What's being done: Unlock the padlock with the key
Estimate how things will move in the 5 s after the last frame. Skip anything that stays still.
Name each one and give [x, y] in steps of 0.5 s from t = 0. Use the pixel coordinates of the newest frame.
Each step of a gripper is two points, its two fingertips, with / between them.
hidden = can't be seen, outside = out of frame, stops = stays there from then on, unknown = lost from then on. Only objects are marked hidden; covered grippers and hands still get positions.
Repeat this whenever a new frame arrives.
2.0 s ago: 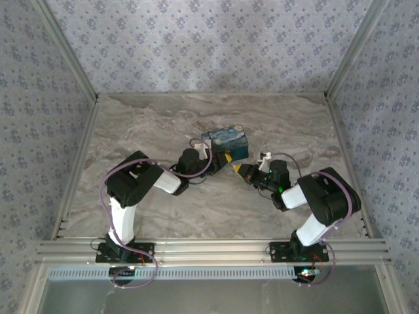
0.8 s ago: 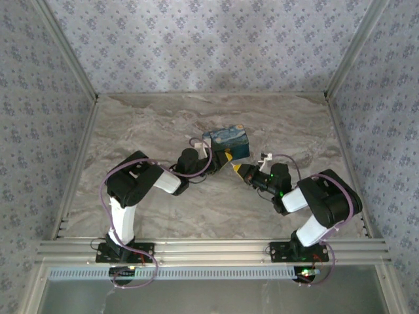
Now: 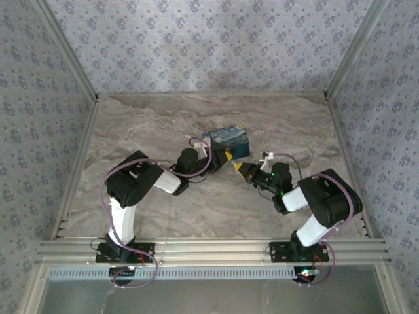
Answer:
small silver key: [234, 163] [232, 162] [231, 161] [232, 159] [230, 157] [229, 155] [228, 156] [230, 163] hidden hidden hidden
robot's right gripper: [236, 165]/[236, 166] [234, 165]/[234, 165] [232, 163]/[232, 164] [234, 160]/[234, 160] [232, 158]/[232, 158] [230, 155]/[230, 155] [229, 156]/[229, 157] [234, 161]/[236, 164] [241, 171]/[245, 173] [232, 173]/[240, 171] [226, 169]/[235, 166]

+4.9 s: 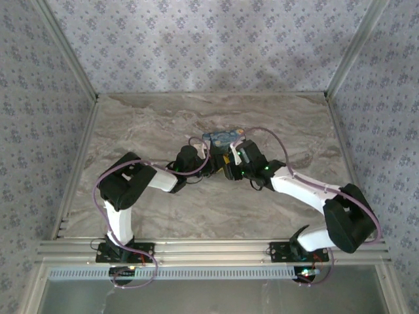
robot's left gripper: [228, 162]/[228, 162] [227, 162]/[228, 161] [228, 162]/[228, 161] [227, 161]/[228, 160] [223, 169]/[224, 168] [220, 173]/[225, 171] [215, 169]/[220, 167] [193, 159]/[203, 156] [181, 153]/[192, 149] [184, 149]/[196, 144] [184, 147]/[196, 143]
robot's right gripper: [226, 169]/[236, 166] [225, 170]/[233, 166] [227, 169]/[231, 166] [227, 168]/[230, 167] [231, 175]/[238, 172] [232, 173]/[238, 172] [228, 179]/[235, 177] [222, 184]/[231, 181] [222, 182]/[232, 179] [219, 177]/[229, 174] [219, 176]/[227, 174]

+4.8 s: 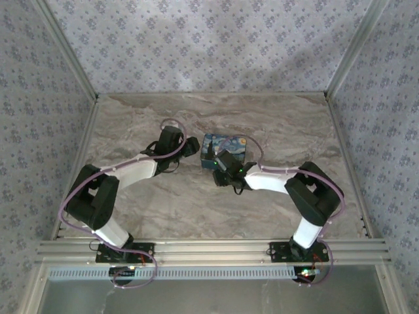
robot's left gripper: [184, 148]/[196, 143] [184, 147]/[196, 142] [184, 147]/[196, 143] [185, 147]/[196, 143] [186, 147]/[197, 142] [186, 147]/[197, 142] [187, 148]/[198, 143] [191, 149]/[201, 145] [196, 152]/[205, 148] stops
robot's right gripper: [218, 176]/[227, 173] [221, 177]/[227, 175] [222, 177]/[224, 177] [223, 181]/[228, 179] [226, 181]/[226, 181] [229, 180]/[229, 180] [226, 178]/[227, 178] [226, 179]/[226, 178] [227, 178]/[227, 178] [227, 175]/[227, 175] [225, 175]/[225, 174]

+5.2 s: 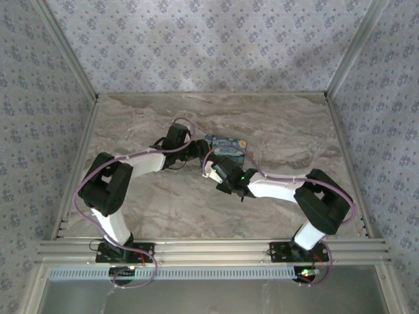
robot's left gripper: [199, 151]/[207, 148] [191, 149]/[200, 144] [169, 160]/[185, 152] [163, 164]/[181, 155] [164, 167]/[182, 158] [164, 167]/[182, 158] [162, 167]/[181, 158] [141, 139]/[165, 133] [109, 163]/[131, 156] [114, 156]/[136, 152] [114, 153]/[136, 149]
robot's right gripper: [223, 176]/[223, 175] [219, 177]/[219, 176] [237, 167]/[238, 167] [277, 165]/[277, 165] [279, 162]/[279, 162] [278, 162]/[278, 163] [274, 159]/[283, 162] [288, 142]/[311, 151] [299, 149]/[321, 157] [288, 146]/[311, 151] [279, 149]/[302, 150]

